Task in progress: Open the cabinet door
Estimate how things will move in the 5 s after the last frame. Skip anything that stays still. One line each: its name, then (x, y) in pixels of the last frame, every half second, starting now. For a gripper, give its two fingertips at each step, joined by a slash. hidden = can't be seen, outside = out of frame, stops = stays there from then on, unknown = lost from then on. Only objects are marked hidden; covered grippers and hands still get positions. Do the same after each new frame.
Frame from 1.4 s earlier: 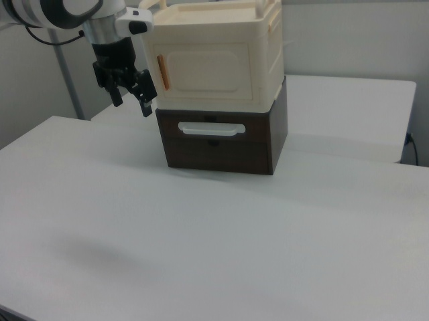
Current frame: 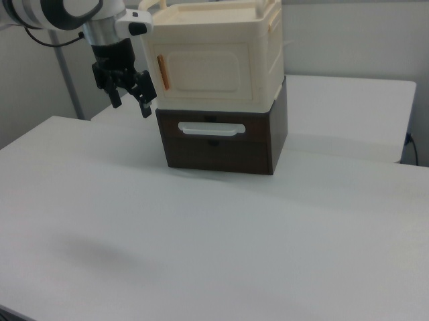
cream cabinet door with orange handle: (204, 72) (204, 72) (204, 72) (204, 72) (204, 72) (204, 72) (204, 72) (203, 72) (202, 73) (201, 76) (205, 80)
gripper: (147, 116)/(120, 107) (152, 114)/(120, 109) (149, 91)/(122, 88) (155, 72)/(139, 72) (159, 65)/(147, 64) (164, 67)/(152, 66) (167, 65)/(155, 64) (163, 65)/(159, 65) (163, 66)/(159, 66) (158, 74)/(153, 74) (166, 99)/(155, 98)

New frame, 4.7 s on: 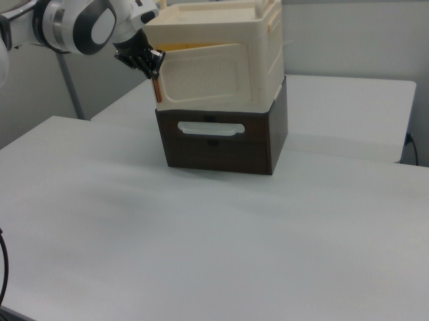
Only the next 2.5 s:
cream cabinet door with orange handle: (201, 77) (207, 82) (214, 87) (220, 92) (225, 93) (230, 94)
gripper: (157, 77)/(152, 77) (177, 108)/(159, 105) (214, 127)/(178, 121) (238, 134)/(200, 126) (184, 106)/(149, 98) (144, 109)/(112, 102)

